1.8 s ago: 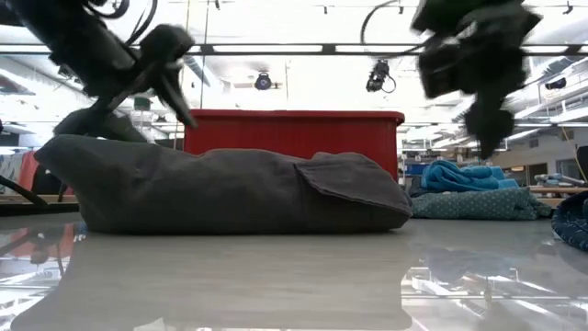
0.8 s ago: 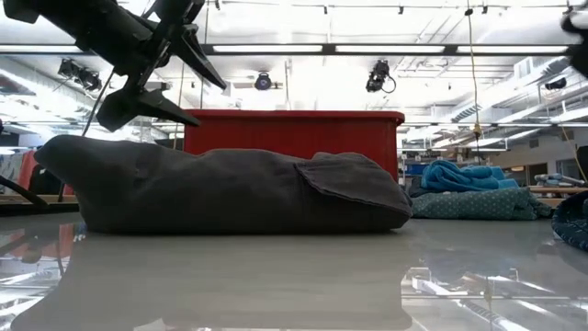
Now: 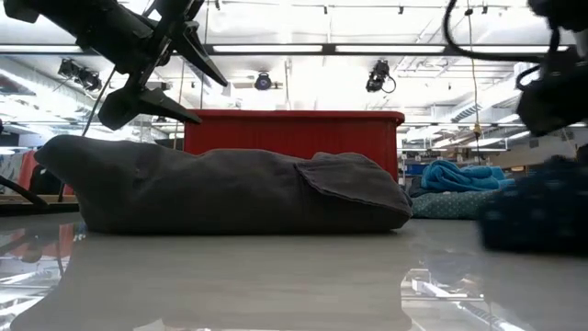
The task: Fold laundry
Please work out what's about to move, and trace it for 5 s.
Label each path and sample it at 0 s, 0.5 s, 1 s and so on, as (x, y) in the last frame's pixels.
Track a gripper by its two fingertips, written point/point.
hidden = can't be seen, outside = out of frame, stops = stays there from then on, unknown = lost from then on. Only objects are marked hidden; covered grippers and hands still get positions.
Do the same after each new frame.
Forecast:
gray folded shorts: (233, 189) (223, 190) (210, 192) (176, 192) (164, 191) (164, 191) (164, 191) (182, 191) (205, 191) (217, 191) (217, 191)
navy patterned garment: (554, 210) (509, 200) (492, 197) (476, 197) (469, 198) (469, 198) (469, 198) (482, 201) (491, 203) (495, 203) (500, 199)
robot's left gripper: (204, 125)/(229, 90) (219, 100)/(239, 63) (223, 131)/(246, 93) (150, 196)/(184, 171) (235, 89)/(257, 46) (326, 113)/(370, 57) (348, 196)/(410, 132) (382, 226)/(432, 170) (390, 213)/(433, 165) (393, 215)/(434, 168) (411, 197)/(450, 145)
robot's right gripper: outside (491, 201)/(500, 219) (483, 202)/(494, 219) (488, 183)/(503, 210) (503, 95)/(489, 141) (519, 124)/(511, 159) outside outside (538, 182)/(555, 212) (527, 190)/(545, 217) (529, 200)/(550, 224)

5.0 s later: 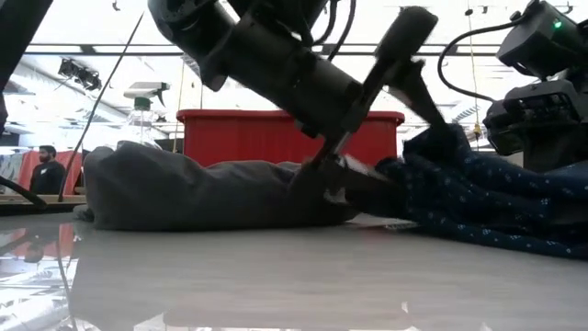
navy patterned garment: (500, 199) (496, 199) (493, 202) (495, 202) (496, 204) (495, 204) (494, 205) stops
robot's left gripper: (411, 197)/(450, 145) (405, 199)/(451, 139) (394, 213)/(446, 151) (392, 220)/(422, 189) (392, 218)/(398, 213) (386, 226)/(388, 225) (385, 229)/(387, 227) (384, 231)/(391, 227) (385, 230)/(391, 227) (391, 228)/(394, 226) (391, 231)/(394, 230)
robot's right gripper: (529, 200)/(550, 224) (517, 195)/(535, 219) (511, 192)/(528, 216) (492, 177)/(508, 205) (484, 176)/(500, 202) (469, 143)/(479, 166) (484, 152)/(495, 169) (482, 153)/(494, 168) (493, 158)/(498, 170) (473, 132)/(475, 151) (437, 69)/(440, 89)

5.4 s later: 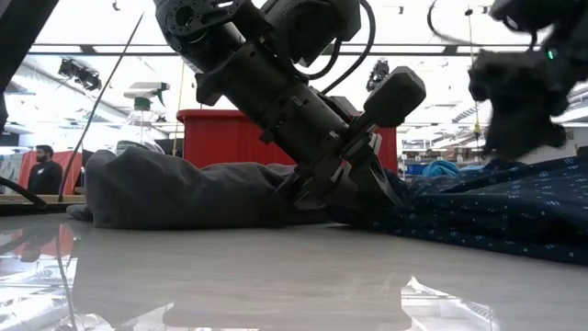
gray folded shorts: (210, 191) (210, 191) (210, 191) (210, 191) (210, 191) (210, 191) (199, 193) (187, 195) (191, 196) (210, 195) (263, 197)
navy patterned garment: (492, 209) (492, 211) (492, 211) (492, 209) (482, 191) (408, 146) (278, 125) (223, 152) (231, 158) (253, 159) (313, 155)
robot's left gripper: (391, 234)/(394, 233) (392, 242)/(394, 241) (396, 238)/(399, 236) (408, 228)/(410, 227) (422, 190)/(423, 189) (348, 90)/(349, 89) (231, 65)/(232, 64) (139, 124)/(148, 124) (123, 155)/(136, 158) (169, 176)/(183, 174) (229, 177)/(242, 170)
robot's right gripper: (480, 150)/(490, 165) (517, 190)/(526, 209) (500, 206)/(510, 231) (487, 220)/(488, 224) (474, 195)/(475, 198) (395, 91)/(395, 95) (277, 65)/(277, 68) (234, 144)/(238, 150) (245, 107)/(254, 122) (249, 173)/(259, 183) (333, 149)/(339, 167)

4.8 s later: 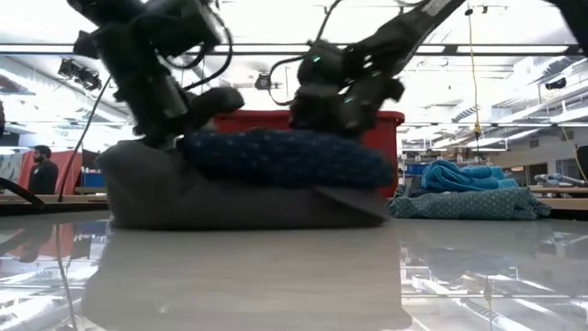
gray folded shorts: (239, 195) (276, 198) (276, 198) (276, 198) (310, 198) (298, 197) (311, 176) (311, 133) (297, 103) hidden hidden
navy patterned garment: (286, 159) (327, 153) (327, 153) (327, 153) (356, 153) (339, 154) (347, 140) (336, 105) (300, 75) (290, 84) (288, 103)
robot's left gripper: (195, 202)/(209, 196) (231, 136)/(242, 132) (133, 159)/(168, 143) (163, 210)/(211, 170) (228, 217)/(263, 173) (263, 209)/(273, 196) (289, 170)/(296, 160) (304, 79)/(310, 72) (281, 70)/(286, 66) (279, 82)/(283, 79) (278, 57)/(282, 55)
robot's right gripper: (294, 189)/(303, 202) (356, 120)/(363, 131) (376, 123)/(385, 145) (367, 111)/(391, 152) (337, 165)/(366, 202) (321, 194)/(333, 213) (320, 166)/(325, 175) (326, 73)/(328, 82) (306, 59)/(308, 65) (303, 75)/(306, 79) (311, 58)/(314, 61)

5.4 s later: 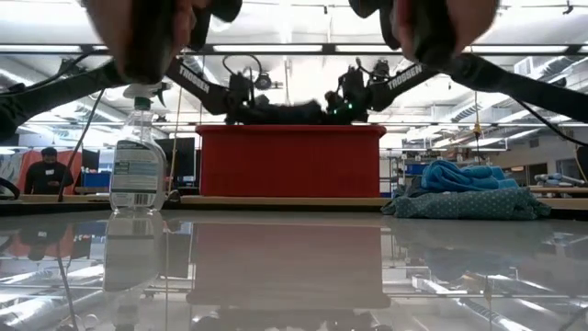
navy patterned garment: (287, 118) (299, 121) (320, 104) hidden hidden hidden hidden hidden hidden hidden hidden
red plastic bin: (290, 161) (290, 160) (301, 153) stops
bright blue cloth: (467, 177) (467, 177) (467, 177) (467, 177) (467, 177) (467, 177) (463, 177) (442, 176) (422, 176) (407, 175) (390, 170)
green dotted garment: (467, 204) (467, 204) (467, 204) (467, 204) (467, 204) (467, 204) (463, 204) (444, 205) (425, 206) (411, 206) (392, 206)
dark gray garment: (441, 188) (441, 188) (441, 188) (441, 188) (441, 188) (441, 188) (436, 187) (413, 187) (390, 187) (377, 186) (364, 184)
robot's left gripper: (280, 122)/(283, 120) (280, 129)/(285, 126) (288, 118)/(293, 114) (266, 154)/(278, 149) (254, 134)/(269, 128) (276, 88)/(288, 80) (319, 89)/(331, 75) (312, 153)/(332, 138) (329, 175)/(358, 140) (343, 205)/(373, 171) (353, 216)/(367, 201)
robot's right gripper: (314, 119)/(318, 121) (312, 125)/(316, 128) (322, 105)/(327, 111) (325, 128)/(337, 137) (343, 84)/(353, 93) (370, 76)/(381, 90) (427, 181)/(442, 184) (387, 183)/(399, 195) (417, 130)/(434, 150) (439, 174)/(468, 190) (399, 200)/(418, 223)

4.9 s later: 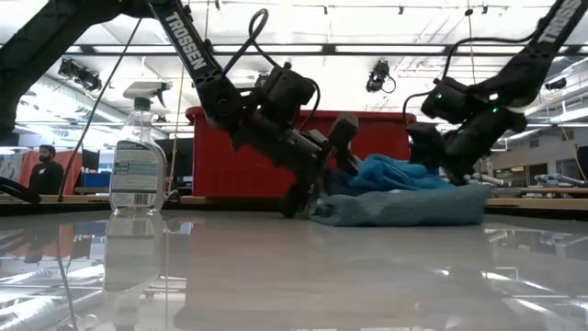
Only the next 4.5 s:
bright blue cloth: (395, 175) (371, 154) (366, 174) (360, 174) (353, 174) (356, 175) (347, 171) (331, 109) (310, 42) (295, 70)
green dotted garment: (399, 207) (363, 200) (356, 205) (355, 205) (350, 205) (353, 206) (352, 203) (348, 170) (319, 97) (296, 100)
dark gray garment: (367, 186) (354, 176) (340, 188) (335, 188) (330, 188) (333, 188) (335, 185) (331, 138) (310, 68) (294, 86)
robot's left gripper: (349, 219)/(371, 196) (350, 178)/(353, 175) (319, 195)/(329, 186) (281, 216)/(316, 196) (271, 193)/(305, 176) (288, 222)/(321, 205) (322, 226)/(336, 215) (339, 152)/(340, 149) (316, 72)/(318, 69) (286, 80)/(287, 79)
robot's right gripper: (406, 197)/(431, 224) (373, 167)/(376, 174) (378, 187)/(383, 195) (375, 158)/(395, 188) (407, 167)/(431, 191) (398, 187)/(422, 211) (362, 196)/(375, 216) (345, 133)/(347, 142) (322, 55)/(322, 63) (306, 73)/(307, 78)

